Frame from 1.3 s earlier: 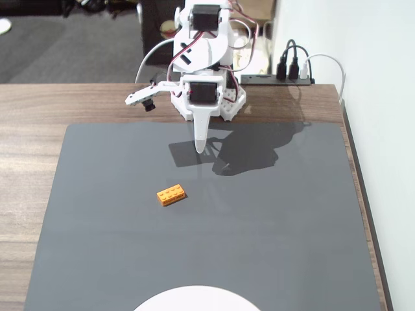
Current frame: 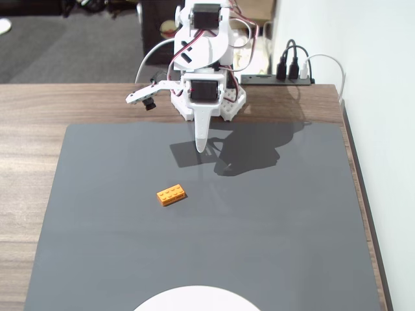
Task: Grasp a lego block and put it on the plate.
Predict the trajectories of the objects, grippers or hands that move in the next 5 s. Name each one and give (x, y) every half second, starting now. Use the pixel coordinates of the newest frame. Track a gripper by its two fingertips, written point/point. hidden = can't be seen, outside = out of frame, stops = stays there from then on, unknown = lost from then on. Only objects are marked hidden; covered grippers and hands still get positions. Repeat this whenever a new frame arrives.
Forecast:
gripper: (201, 151)/(201, 151) (201, 151)/(201, 151) (201, 153)/(201, 153) (195, 157)/(195, 157) (189, 161)/(189, 161) (182, 161)/(182, 161) (174, 158)/(174, 158) (150, 161)/(150, 161) (155, 170)/(155, 171) (160, 173)/(160, 173) (164, 175)/(170, 184)

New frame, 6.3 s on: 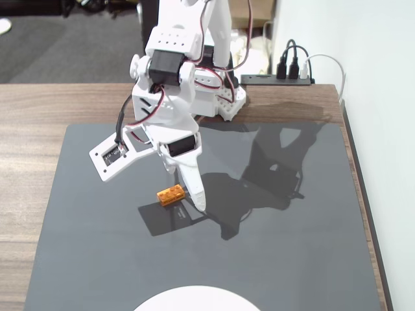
orange lego block: (171, 195) (171, 195) (171, 195) (171, 195) (171, 195) (172, 196) (171, 195) (171, 195) (167, 193) (155, 198) (152, 232)
gripper: (173, 172)/(197, 211) (167, 170)/(195, 207) (168, 176)/(200, 211) (166, 186)/(197, 221) (168, 190)/(186, 210) (170, 193)/(183, 206) (170, 192)/(175, 197) (170, 192)/(175, 197) (169, 190)/(175, 194) (152, 194)/(159, 197) (151, 235)/(160, 237)

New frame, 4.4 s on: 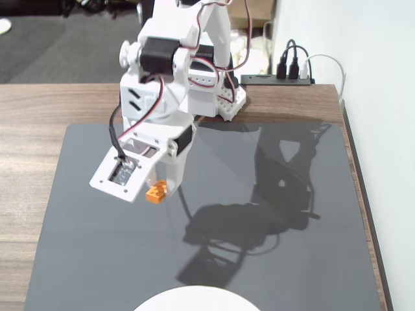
orange lego block: (158, 192) (147, 221) (172, 278) hidden hidden hidden hidden hidden hidden hidden hidden
gripper: (157, 192)/(164, 195) (144, 224)/(153, 226) (174, 284)/(183, 285) (184, 306)/(194, 307) (196, 308)/(211, 310) (199, 304)/(227, 309) (203, 249)/(229, 253) (209, 188)/(209, 188) (216, 167)/(216, 167) (205, 176)/(205, 176) (209, 172)/(209, 172)

